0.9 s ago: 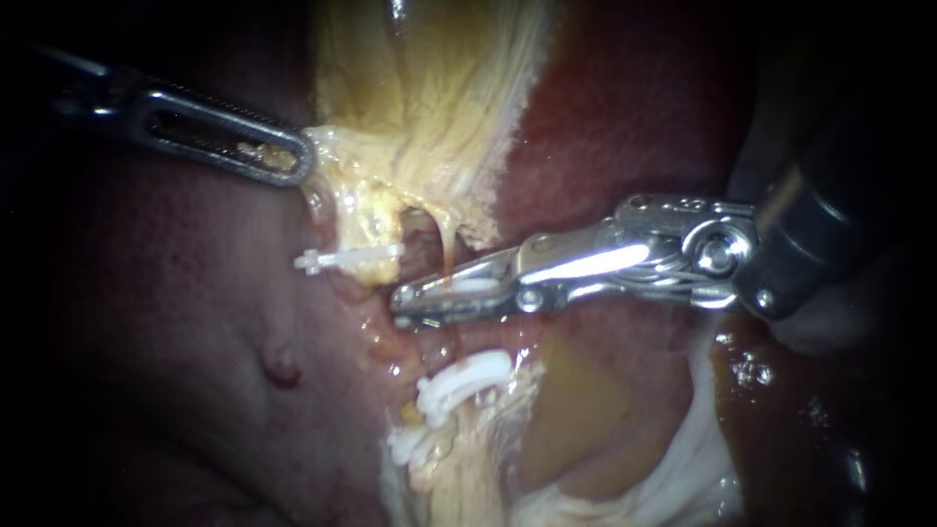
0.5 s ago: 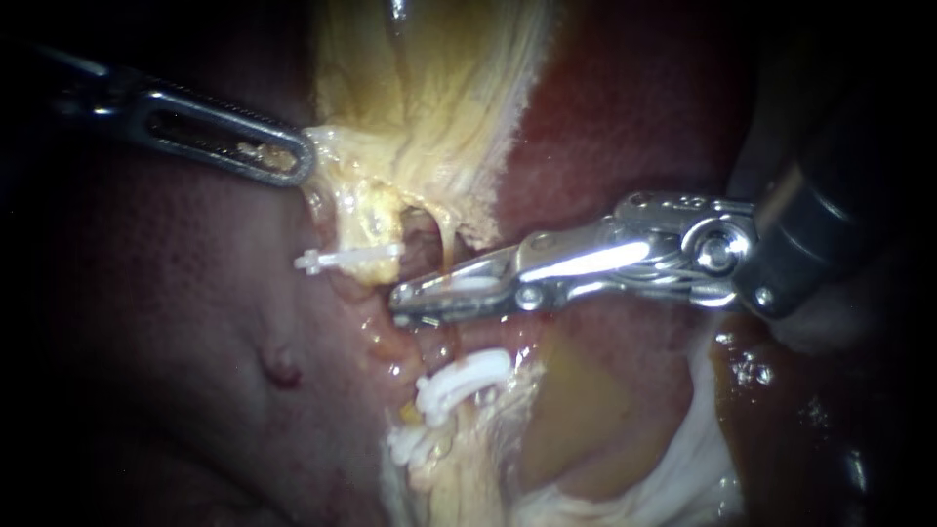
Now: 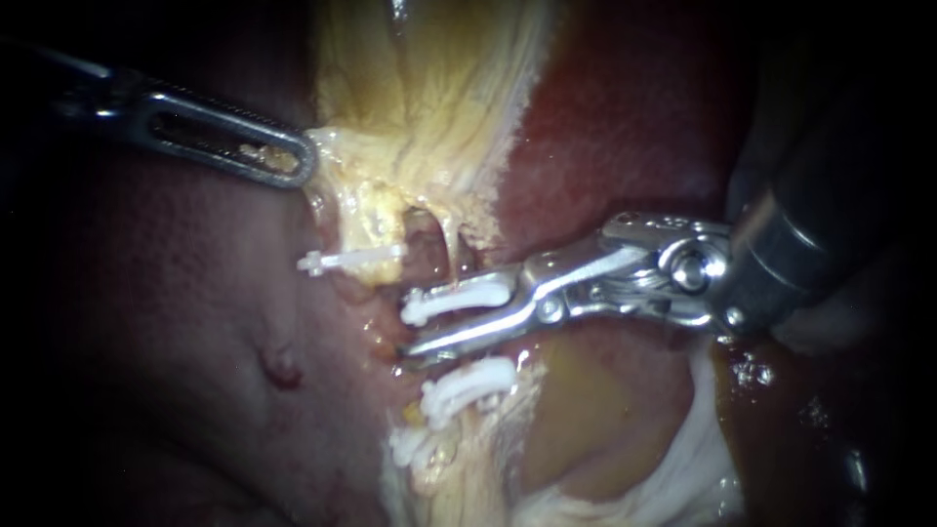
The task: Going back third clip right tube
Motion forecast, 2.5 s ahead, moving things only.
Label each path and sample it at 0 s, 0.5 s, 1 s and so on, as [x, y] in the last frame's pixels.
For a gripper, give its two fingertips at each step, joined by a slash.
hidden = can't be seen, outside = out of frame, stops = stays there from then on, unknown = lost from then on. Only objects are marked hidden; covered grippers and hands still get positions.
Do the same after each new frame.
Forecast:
white surgical clip: [455, 300] [456, 273] [452, 278] [458, 281] [485, 285] [507, 288]
yellow gallbladder with clipped duct: [420, 114] [421, 113] [420, 113] [424, 114] [440, 122] [454, 129]
left gripper: [313, 162]/[307, 171] [313, 163]/[307, 172] [312, 164]/[306, 173] [321, 170]/[315, 179] [373, 200]/[366, 209] [414, 224]/[407, 233]
right gripper: [406, 300]/[400, 357] [442, 245]/[426, 322] [501, 242]/[497, 329] [569, 239]/[569, 333] [576, 243]/[577, 338] [581, 246]/[583, 341]

